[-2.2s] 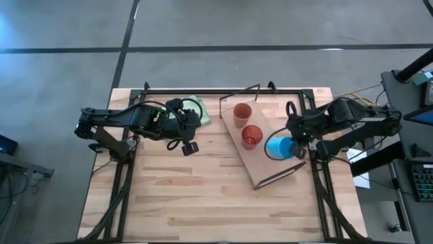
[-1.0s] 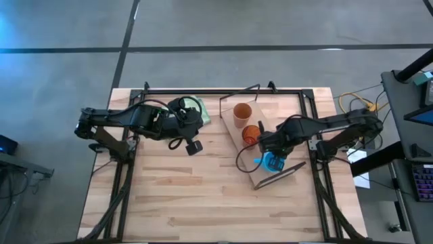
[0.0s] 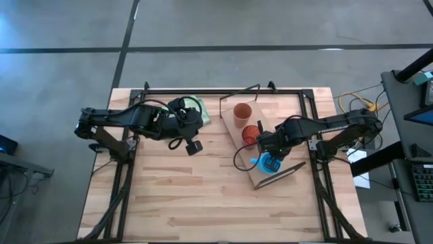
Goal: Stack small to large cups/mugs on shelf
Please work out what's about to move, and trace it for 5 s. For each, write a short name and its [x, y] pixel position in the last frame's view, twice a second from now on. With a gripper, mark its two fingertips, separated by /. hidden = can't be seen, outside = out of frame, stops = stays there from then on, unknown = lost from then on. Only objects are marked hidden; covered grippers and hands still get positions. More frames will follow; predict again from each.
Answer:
robot's left gripper: [203, 124]/[203, 124] [202, 125]/[202, 125] [202, 125]/[202, 125] [202, 125]/[202, 125] [202, 124]/[202, 124] [187, 115]/[187, 115] [164, 103]/[164, 103] [161, 98]/[161, 98] [159, 106]/[159, 106] [158, 118]/[158, 118] [151, 122]/[151, 122]
robot's right gripper: [275, 155]/[275, 155] [274, 157]/[274, 157] [274, 158]/[274, 158] [272, 159]/[273, 156] [267, 155]/[268, 153] [273, 139]/[273, 137] [252, 131]/[252, 129] [244, 109]/[245, 108] [270, 127]/[270, 125] [279, 130]/[279, 128] [285, 128]/[285, 127]

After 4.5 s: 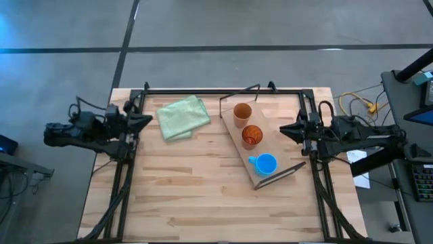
robot's left gripper: [158, 118]/[158, 118] [151, 122]/[151, 122] [157, 126]/[157, 126] [161, 130]/[161, 130] [165, 132]/[165, 132] stops
robot's right gripper: [279, 130]/[279, 128] [285, 128]/[285, 127] [279, 133]/[279, 132] [275, 135]/[275, 134] [274, 137]/[274, 136] stops

